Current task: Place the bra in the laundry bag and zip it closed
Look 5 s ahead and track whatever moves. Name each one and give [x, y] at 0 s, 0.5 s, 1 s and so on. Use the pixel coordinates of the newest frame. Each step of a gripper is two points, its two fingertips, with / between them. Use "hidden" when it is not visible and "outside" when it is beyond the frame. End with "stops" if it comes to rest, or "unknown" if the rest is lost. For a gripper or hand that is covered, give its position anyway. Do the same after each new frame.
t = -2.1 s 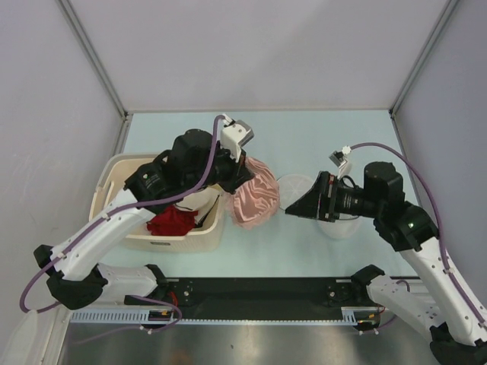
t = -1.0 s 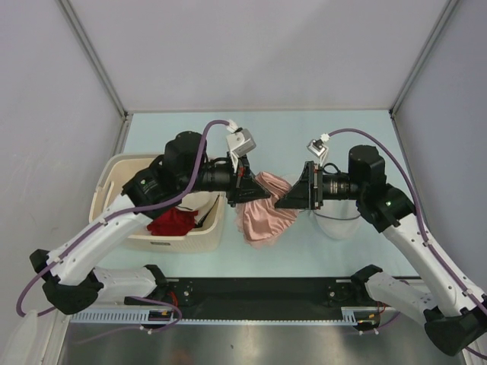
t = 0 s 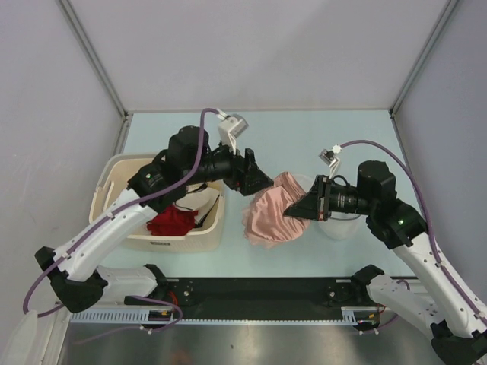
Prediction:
pink satin bra: [277, 211] [325, 192] [333, 186] [332, 176] [329, 172] [323, 170] [322, 182] [328, 196] [335, 199] [326, 199] [322, 204]
white mesh laundry bag: [320, 207] [318, 207] [318, 207] [318, 207] [314, 206] [312, 206] [311, 205] stops
robot's left gripper: [257, 170]/[273, 181] [265, 177]/[279, 177] [266, 185]/[282, 185] [270, 196]/[280, 195] [270, 197]/[270, 197] [266, 198]/[266, 198] [265, 196]/[265, 196] [265, 189]/[265, 189] [265, 187]/[265, 187] [273, 184]/[273, 184] [279, 182]/[279, 182]
robot's right gripper: [285, 211]/[285, 211] [330, 198]/[330, 198] [343, 190]/[343, 190] [342, 181]/[342, 181] [340, 180]/[340, 180] [336, 169]/[336, 169] [329, 185]/[329, 185] [340, 199]/[340, 199] [355, 203]/[355, 203] [336, 199]/[336, 199] [335, 210]/[335, 210]

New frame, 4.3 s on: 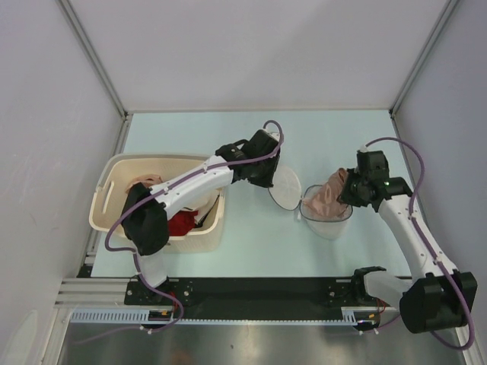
pink satin bra: [328, 197] [323, 202] [319, 207] [315, 210] [316, 210] [318, 209] stops
white mesh laundry bag: [310, 202] [310, 202] [310, 202] [302, 204] [296, 206] [296, 206] [296, 206] [297, 206] stops
robot's left gripper: [271, 185]/[271, 185] [277, 182]/[277, 182] [280, 179]/[280, 179] [272, 172]/[279, 175] [285, 166]/[294, 170] [323, 197]/[323, 197] [324, 207]/[324, 207] [320, 216]/[320, 216] [321, 218]/[321, 218] [319, 217]/[320, 217] [284, 189]/[299, 193]
robot's right gripper: [341, 199]/[341, 199] [330, 208]/[330, 208] [338, 214]/[338, 214] [320, 218]/[325, 222] [319, 208]/[338, 221] [350, 209]/[360, 217] [340, 214]/[350, 222] [340, 218]/[341, 219] [347, 207]/[347, 207] [348, 210]/[348, 210] [347, 216]/[347, 216]

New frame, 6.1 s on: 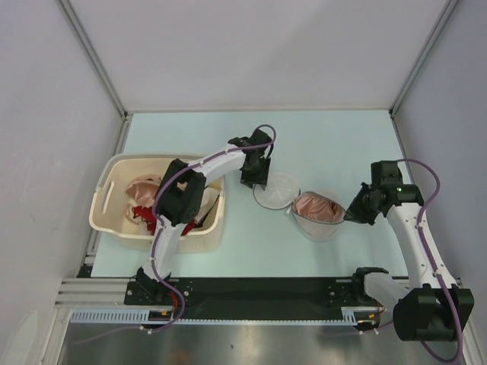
pink satin bra: [318, 208] [318, 207] [318, 205] [316, 205] [314, 206] [313, 206] [311, 204] [307, 202] [294, 195] [292, 197] [292, 199]
white mesh laundry bag: [300, 206] [301, 204] [302, 200] [301, 198] [301, 196] [303, 193] [301, 190] [297, 190] [290, 193] stops
robot's left gripper: [253, 188]/[263, 189] [259, 188]/[259, 188] [261, 171]/[261, 171] [262, 174]/[262, 174] [267, 170]/[267, 170] [277, 167]/[277, 167] [269, 159]/[269, 159] [262, 157]/[262, 157] [264, 162]/[264, 162] [278, 161]/[278, 161] [287, 193]/[287, 193]
robot's right gripper: [346, 217]/[346, 217] [346, 207]/[355, 213] [328, 175]/[337, 176] [304, 202]/[304, 202] [304, 207]/[304, 207] [303, 207]/[303, 207] [296, 191]/[311, 194] [305, 189]/[327, 196] [301, 182]/[322, 189] [315, 177]/[331, 189] [333, 171]/[346, 187]

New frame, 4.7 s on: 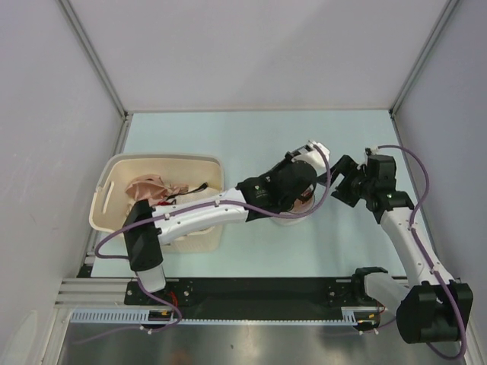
white mesh laundry bag: [291, 198] [288, 195] [285, 193] [285, 193] [285, 200] [285, 205] [286, 211] [287, 216] stops
robot's left gripper: [285, 162]/[285, 162] [281, 195]/[282, 197] [267, 185]/[283, 208] [269, 172]/[282, 177] [280, 154]/[296, 162] [275, 159]/[284, 169] [282, 177]/[286, 184] [277, 182]/[282, 191] [276, 177]/[280, 187] [277, 191]/[280, 199] [278, 198]/[278, 198]
robot's right gripper: [317, 179]/[332, 192] [329, 171]/[342, 186] [312, 161]/[326, 173] [296, 171]/[307, 175] [299, 191]/[300, 191] [300, 201]/[300, 201] [300, 203]/[301, 203] [300, 206]/[301, 206] [301, 206]/[301, 206] [301, 206]/[301, 206] [299, 211]/[307, 212]

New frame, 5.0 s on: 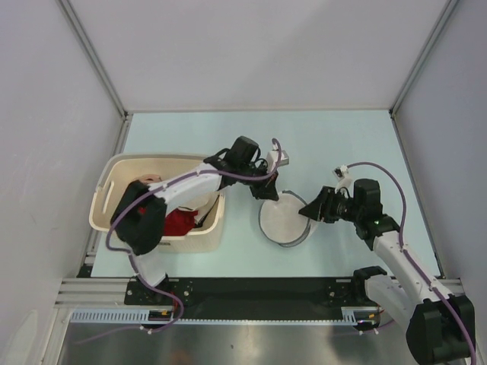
white mesh laundry bag: [288, 218] [288, 215] [288, 212] [287, 211] [287, 211] [287, 211] [288, 211] [287, 211] [280, 205] stops
robot's left gripper: [278, 199]/[278, 199] [276, 196]/[276, 196] [278, 197]/[278, 197] [277, 197]/[277, 197] [278, 198]/[278, 198] [278, 198]/[278, 198] [279, 197]/[279, 197] [277, 197]/[277, 197] [267, 191]/[267, 191] [260, 181]/[271, 191] [285, 164]/[287, 182]
robot's right gripper: [300, 211]/[306, 211] [300, 190]/[312, 190] [288, 186]/[292, 185] [278, 182]/[283, 180] [276, 186]/[279, 185] [278, 187]/[279, 187] [282, 185]/[282, 185] [291, 186]/[291, 186] [303, 190]/[303, 190] [305, 190]/[305, 190] [297, 183]/[297, 183]

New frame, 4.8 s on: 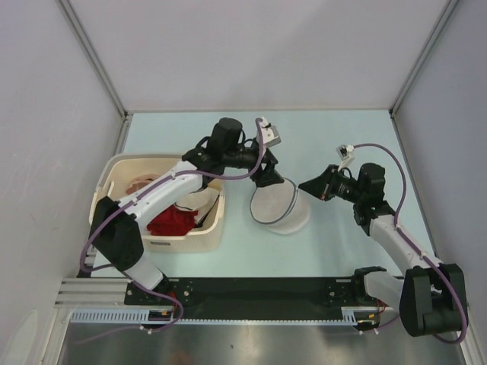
white mesh laundry bag: [280, 206] [279, 206] [279, 207] [279, 205] [279, 201] [279, 201] [280, 201] [280, 201] [282, 201] [286, 200] [288, 195]
robot's left gripper: [278, 164]/[284, 181] [283, 168]/[281, 188] [293, 183]/[291, 191] [287, 182]/[287, 182] [270, 183]/[270, 183] [272, 162]/[281, 172] [298, 169]/[296, 183] [294, 180]/[288, 194] [300, 189]/[298, 195] [299, 180]/[299, 180] [277, 161]/[277, 161]
robot's right gripper: [300, 185]/[300, 185] [296, 184]/[296, 184] [294, 187]/[294, 187] [299, 187]/[299, 187] [307, 193]/[307, 193] [305, 196]/[305, 196] [301, 191]/[301, 191] [301, 192]/[301, 192] [300, 193]/[300, 193] [303, 193]/[303, 193] [309, 192]/[309, 192]

